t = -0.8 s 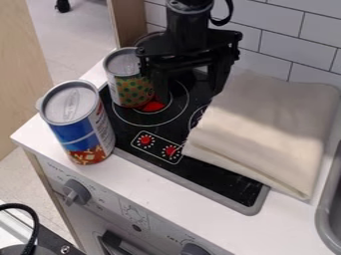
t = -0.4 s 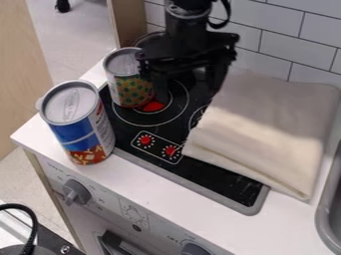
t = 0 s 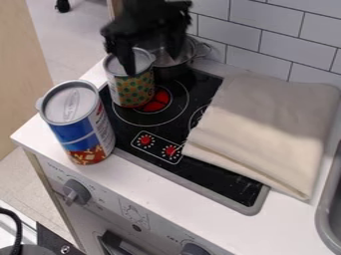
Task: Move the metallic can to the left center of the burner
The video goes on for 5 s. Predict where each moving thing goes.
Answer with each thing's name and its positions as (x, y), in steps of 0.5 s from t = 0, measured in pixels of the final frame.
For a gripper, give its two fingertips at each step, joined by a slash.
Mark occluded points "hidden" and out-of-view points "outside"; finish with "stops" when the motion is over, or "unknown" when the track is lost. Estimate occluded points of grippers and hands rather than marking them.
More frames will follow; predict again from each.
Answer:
green and orange dotted can: (130, 78) (130, 78) (130, 78) (130, 78) (130, 78) (133, 81) (137, 85) (149, 87) (165, 85) (181, 81) (193, 76)
black robot gripper: (131, 75)/(174, 59) (97, 61)/(132, 41) (78, 56)/(107, 34) (80, 65)/(108, 42) (83, 73)/(108, 51) (92, 83)/(116, 59) (101, 93)/(125, 67) (112, 92)/(134, 67) (132, 93)/(149, 68) (152, 90)/(168, 65) (170, 86)/(184, 62)

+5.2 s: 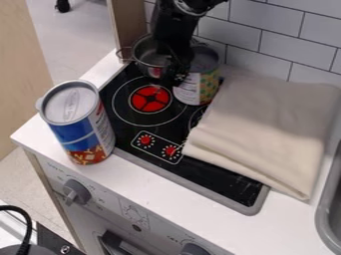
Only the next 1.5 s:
green and orange dotted can: (196, 75) (203, 72) (210, 70) (218, 68)
black robot gripper: (175, 86)/(188, 62) (177, 89)/(189, 64) (179, 91)/(191, 66) (181, 93)/(193, 68)

